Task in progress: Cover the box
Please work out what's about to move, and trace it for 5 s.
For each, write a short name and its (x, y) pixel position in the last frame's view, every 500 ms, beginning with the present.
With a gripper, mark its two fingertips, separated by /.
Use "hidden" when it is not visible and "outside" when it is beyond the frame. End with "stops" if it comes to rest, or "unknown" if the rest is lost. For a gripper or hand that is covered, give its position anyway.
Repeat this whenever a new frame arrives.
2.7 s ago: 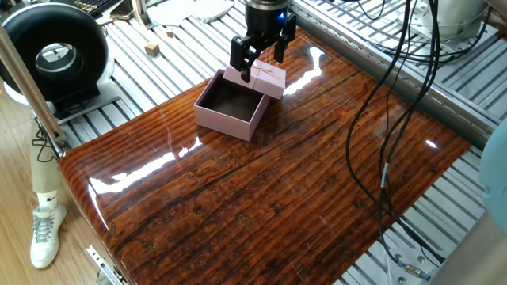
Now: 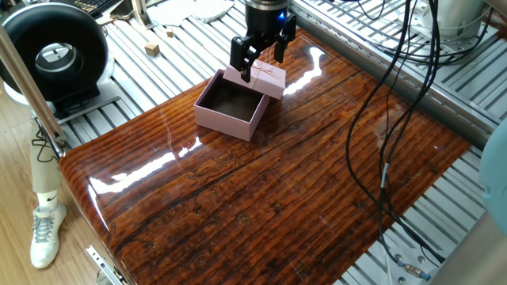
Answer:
gripper: (247, 79)/(277, 62) (247, 79)/(277, 62) (247, 79)/(277, 62) (259, 71)/(260, 71) (253, 55)/(253, 55) (268, 55)/(269, 55) (257, 55)/(258, 54) (255, 58)/(256, 57) (254, 63)/(255, 61) (249, 67)/(252, 60) (231, 66)/(236, 56)

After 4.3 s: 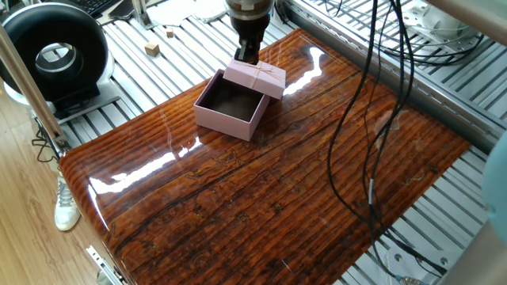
gripper: (252, 65)/(254, 61) (242, 69)/(246, 58) (224, 62)/(229, 52) (217, 66)/(226, 53) (222, 73)/(231, 60) (226, 74)/(234, 62) (224, 76)/(233, 64) (228, 74)/(235, 64) (238, 79)/(244, 67) (230, 81)/(237, 69) (228, 85)/(238, 70)

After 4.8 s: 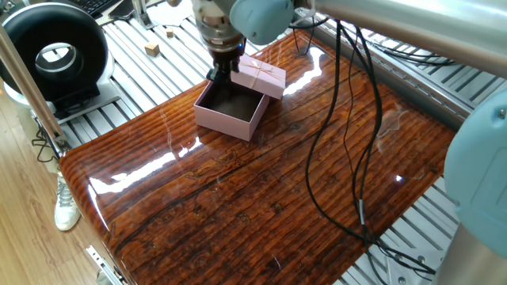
pink lid with ribbon bow: (255, 76) (255, 76) (255, 76) (255, 76) (255, 76) (255, 76) (258, 76) (263, 77) (266, 75) (262, 74) (258, 75)
gripper: (228, 83)/(236, 71) (230, 87)/(241, 70) (236, 85)/(247, 66) (234, 84)/(245, 66) (232, 86)/(244, 68) (230, 87)/(242, 70) (233, 84)/(243, 69) (238, 80)/(247, 67) (240, 77)/(248, 64) (234, 74)/(244, 61) (229, 74)/(239, 62)

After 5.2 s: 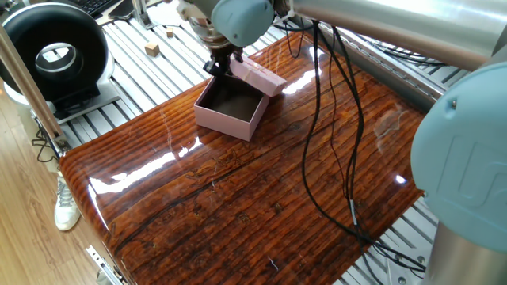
pink lid with ribbon bow: (257, 75) (257, 75) (258, 55) (258, 46) (258, 46) (249, 51) (249, 51) (248, 60) (246, 82) stops
gripper: (231, 72)/(239, 61) (235, 61)/(241, 48) (233, 49)/(235, 36) (228, 49)/(230, 36) (227, 57)/(230, 45) (225, 64)/(229, 53) (223, 73)/(228, 62) (220, 82)/(225, 71) stops

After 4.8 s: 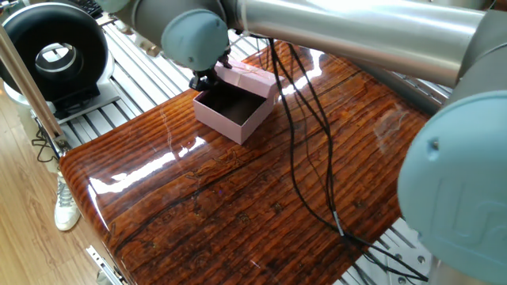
pink lid with ribbon bow: (246, 78) (245, 86) (244, 89) (240, 93) (234, 96) (230, 99) (228, 103) (227, 106) (225, 107) (223, 107) (227, 106)
pink box base: (234, 109) (235, 111) (235, 112) (235, 114) (232, 117) (227, 119) (223, 119) stops
gripper: (223, 79)/(227, 70) (221, 81)/(226, 73) (219, 85)/(222, 80) (218, 87)/(221, 82) (214, 88)/(217, 83) (209, 90)/(213, 86) (203, 90)/(210, 83) (192, 97)/(203, 86) (169, 103)/(190, 89) (157, 103)/(179, 90) (157, 100)/(178, 86)

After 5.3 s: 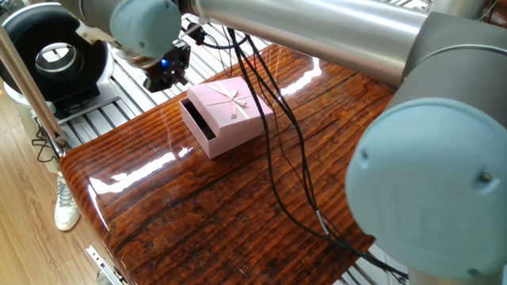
pink lid with ribbon bow: (230, 105) (230, 105) (230, 105) (230, 105) (230, 105) (230, 105) (230, 105) (230, 105) (229, 106) (223, 108) (220, 110)
gripper: (184, 82)/(184, 82) (195, 74)/(195, 74) (213, 63)/(213, 63) (240, 56)/(240, 56) (257, 59)/(257, 59) (262, 67)/(262, 67) (259, 78)/(259, 78) (255, 84)/(256, 84) (252, 90)/(252, 89) (250, 93)/(250, 93) (249, 95)/(249, 94)

